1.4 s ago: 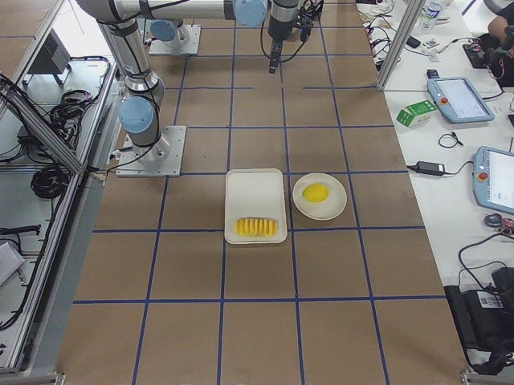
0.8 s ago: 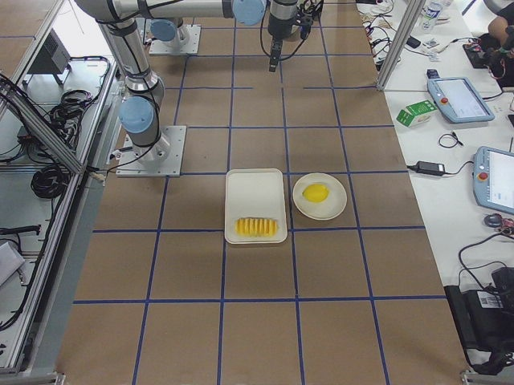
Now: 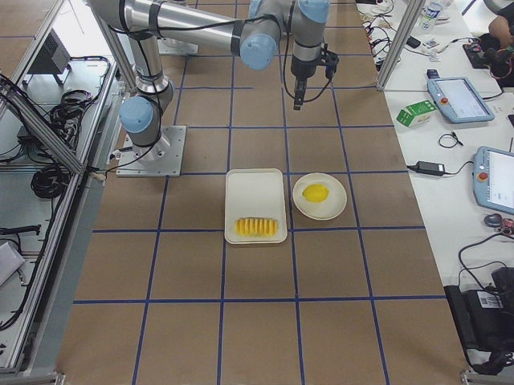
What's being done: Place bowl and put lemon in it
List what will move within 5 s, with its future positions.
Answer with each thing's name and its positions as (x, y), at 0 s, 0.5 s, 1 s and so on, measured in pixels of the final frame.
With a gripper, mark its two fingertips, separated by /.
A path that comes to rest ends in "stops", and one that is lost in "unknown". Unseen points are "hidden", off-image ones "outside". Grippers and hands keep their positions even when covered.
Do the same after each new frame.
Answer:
yellow lemon: (316, 192) (316, 192) (316, 192) (316, 192) (316, 191) (316, 190) (315, 170) (313, 141) (306, 115) (301, 103) (296, 92)
small white bowl: hidden hidden (286, 22) (286, 22) (286, 22) (286, 22) (287, 27) (289, 33) hidden hidden (284, 78)
right gripper: (296, 110)/(296, 103) (313, 154)/(312, 145) (325, 188)/(323, 177) (326, 200)/(324, 188) (325, 199)/(323, 188) (324, 199)/(323, 188) (323, 179)/(322, 168) (321, 151)/(321, 141) (314, 125)/(314, 115) (308, 112)/(308, 103) (303, 100)/(303, 91)
left gripper: outside outside (285, 18)/(285, 13) (284, 21)/(284, 17) (285, 20)/(285, 17) (285, 20)/(285, 18) (286, 23)/(286, 21) (288, 30)/(288, 28) (288, 50)/(288, 48) (287, 59)/(287, 57) (286, 68)/(286, 65)

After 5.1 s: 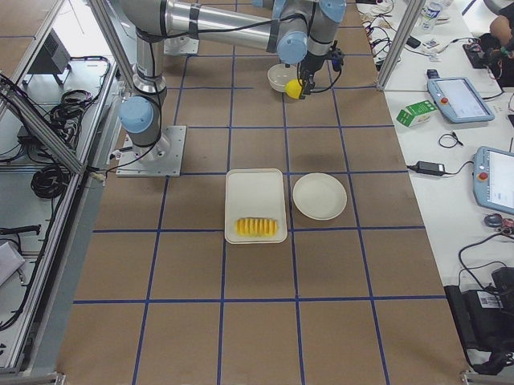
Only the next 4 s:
yellow lemon: (295, 89) (291, 75) (288, 66) (287, 66) (284, 71) (281, 76) stops
right gripper: (302, 97)/(302, 88) (299, 83)/(298, 74) (295, 73)/(295, 65) (292, 74)/(292, 66) (288, 78)/(288, 70) (286, 82)/(286, 75) (286, 83)/(286, 75) (288, 78)/(288, 70) (290, 73)/(290, 66)

